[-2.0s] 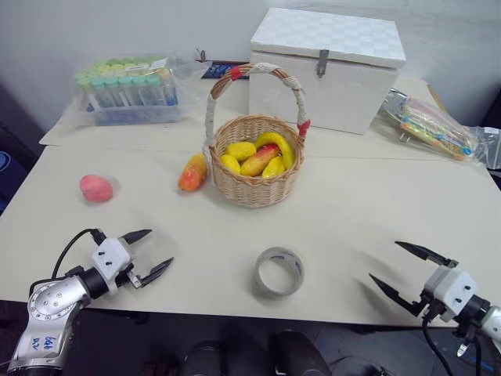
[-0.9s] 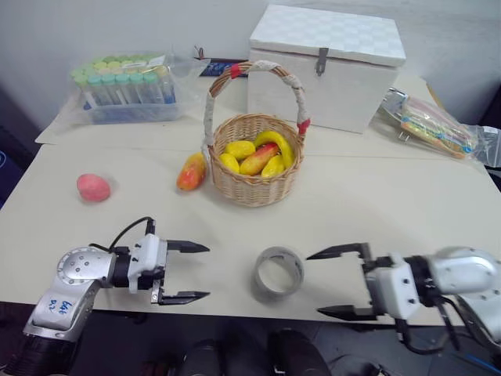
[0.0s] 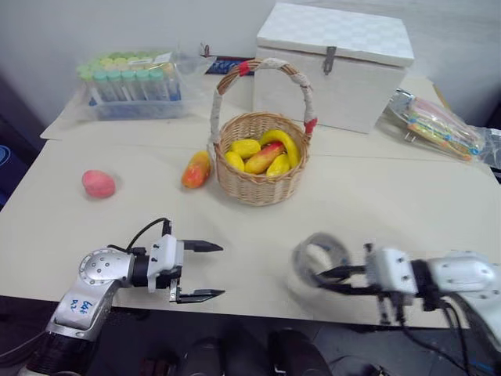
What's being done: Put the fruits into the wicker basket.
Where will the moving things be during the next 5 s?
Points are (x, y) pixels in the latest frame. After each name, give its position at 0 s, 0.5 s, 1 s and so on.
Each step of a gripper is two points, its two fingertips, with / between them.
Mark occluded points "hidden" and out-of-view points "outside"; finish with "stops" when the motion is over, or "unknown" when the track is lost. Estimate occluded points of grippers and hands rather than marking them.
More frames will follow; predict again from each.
clear tape roll: (321, 260) (462, 216) (460, 233) (457, 235) (460, 240) (458, 237) stops
pink peach: (99, 183) (96, 186) (98, 185) (97, 184) (103, 181) (100, 183) (97, 186) (207, 143) (242, 146) stops
left gripper: (224, 249)/(225, 291) (250, 222)/(256, 264) (229, 219)/(241, 255) (130, 211)/(157, 228) (24, 217)/(67, 213) (62, 196)/(97, 194) (91, 180)/(121, 180) (214, 127)/(237, 148) (254, 118)/(279, 145) (235, 127)/(260, 151) (199, 140)/(224, 159)
right gripper: (318, 275)/(316, 285) (451, 222)/(443, 231) (463, 204)/(443, 239) (384, 195)/(366, 235) (294, 212)/(278, 255) (295, 211)/(279, 253) (297, 210)/(279, 251) (348, 178)/(315, 206) (342, 190)/(309, 219) (330, 195)/(301, 228) (317, 197)/(291, 234)

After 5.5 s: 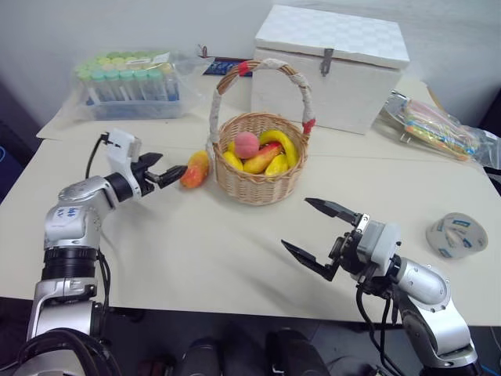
pink peach: (247, 145) (245, 145) (247, 146) (257, 146) hidden (244, 144) (243, 143) (244, 144) (310, 139) (383, 148) (384, 161)
red and yellow mango: (196, 169) (186, 169) (177, 167) (224, 164) (261, 125) (262, 159) (261, 158) (250, 163) (309, 162) (363, 161) (360, 168)
wicker basket: (260, 143) (259, 143) (261, 143) (271, 143) (267, 143) (258, 141) (255, 140) (254, 145) (322, 140) (380, 149) (377, 159)
left gripper: (164, 154)/(188, 167) (168, 166)/(189, 175) (168, 172)/(187, 179) (208, 164)/(225, 192) (250, 132)/(272, 145) (232, 145)/(250, 176) (187, 174)/(200, 207) (189, 174)/(203, 207) (208, 178)/(219, 208) (217, 179)/(225, 211) (210, 192)/(216, 227)
right gripper: (305, 199)/(281, 240) (306, 202)/(282, 242) (309, 204)/(284, 244) (323, 201)/(297, 236) (328, 197)/(299, 230) (342, 125)/(316, 154) (296, 114)/(283, 136) (282, 129)/(280, 136) (359, 135)/(354, 142) (425, 153)/(408, 158) (451, 175)/(407, 189)

